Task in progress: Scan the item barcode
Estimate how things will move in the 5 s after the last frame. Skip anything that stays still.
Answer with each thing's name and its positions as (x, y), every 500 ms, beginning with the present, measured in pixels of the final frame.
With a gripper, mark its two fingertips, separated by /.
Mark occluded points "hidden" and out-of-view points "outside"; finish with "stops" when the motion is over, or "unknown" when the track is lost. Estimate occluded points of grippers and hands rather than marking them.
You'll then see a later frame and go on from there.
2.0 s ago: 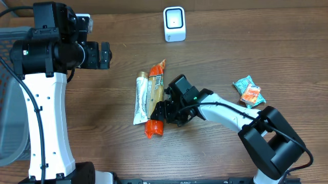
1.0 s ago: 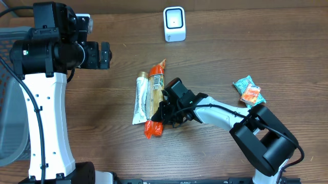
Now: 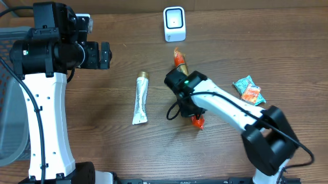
spaghetti pack with orange ends: (188, 88) (185, 94) (186, 94) (184, 82) (182, 70) (182, 57) (187, 40) (191, 23) (194, 14) (194, 16) (195, 18)
robot's right gripper: (196, 112)/(198, 111) (187, 115)/(199, 110) (190, 113)/(194, 111) (184, 112)/(186, 111) (187, 88)/(188, 88) (185, 87)/(186, 87) (203, 85)/(205, 85) (207, 24)/(209, 23) (206, 24)/(208, 23) (208, 32)/(209, 30) (208, 31)/(209, 30)

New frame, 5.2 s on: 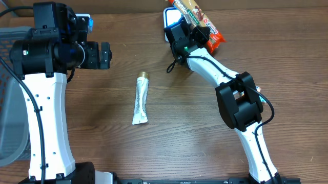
spaghetti pack with orange ends: (195, 18) (186, 12) (196, 11) (265, 40) (261, 72) (236, 73) (225, 72) stops
white tube with gold cap: (141, 98) (141, 98) (141, 98) (141, 98) (141, 98) (141, 98) (141, 98) (141, 98) (142, 98) (143, 99) (151, 97)
small orange packet: (251, 94) hidden hidden (251, 94) hidden (242, 96) (230, 100) stops
robot's right gripper: (207, 31)/(209, 30) (200, 43)/(201, 41) (205, 38)/(208, 37) (263, 58)/(266, 58) (254, 85)/(256, 88) (255, 84)/(263, 94) (218, 61)/(236, 66) (147, 82)/(165, 79) (139, 102)/(156, 100) (141, 108)/(151, 108) (152, 105)/(153, 105)

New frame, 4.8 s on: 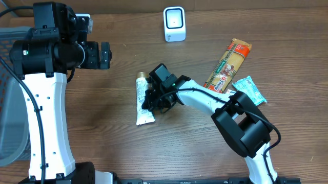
white tube with gold cap: (144, 99) (161, 93) (176, 84) (190, 69) (200, 58) (197, 64) (191, 62) (188, 37) (185, 16) (187, 20) (189, 17)
robot's right gripper: (146, 108)/(146, 108) (167, 102)/(167, 102) (177, 81)/(177, 81) (196, 68)/(196, 68) (201, 75)/(201, 75) (195, 77)/(195, 77) (192, 76)/(192, 76) (189, 34)/(189, 34) (192, 22)/(192, 22) (196, 28)/(196, 28) (197, 28)/(197, 28)

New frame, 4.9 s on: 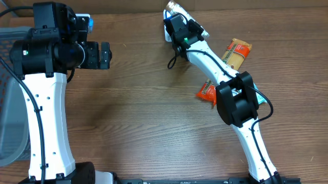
white tube with gold cap: (187, 20) (195, 7) (273, 48) (246, 75) (235, 86) stops
robot's right gripper: (197, 28)/(197, 28) (198, 14)/(198, 14) (267, 58)/(267, 58) (235, 85)/(235, 85) (236, 85)/(248, 92) (249, 66)/(275, 71) (258, 79)/(288, 79) (274, 60)/(311, 56) (253, 96)/(283, 91) (244, 105)/(271, 101) (245, 104)/(272, 101)

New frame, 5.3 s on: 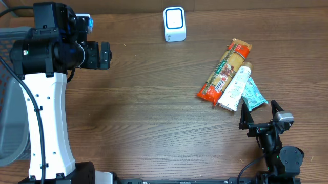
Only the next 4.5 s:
robot's left gripper: (76, 55)/(108, 55) (77, 59)/(108, 58) (74, 52)/(105, 50) (76, 71)/(110, 74) (91, 92)/(120, 95) (96, 107)/(124, 109) (93, 108)/(121, 109) stops

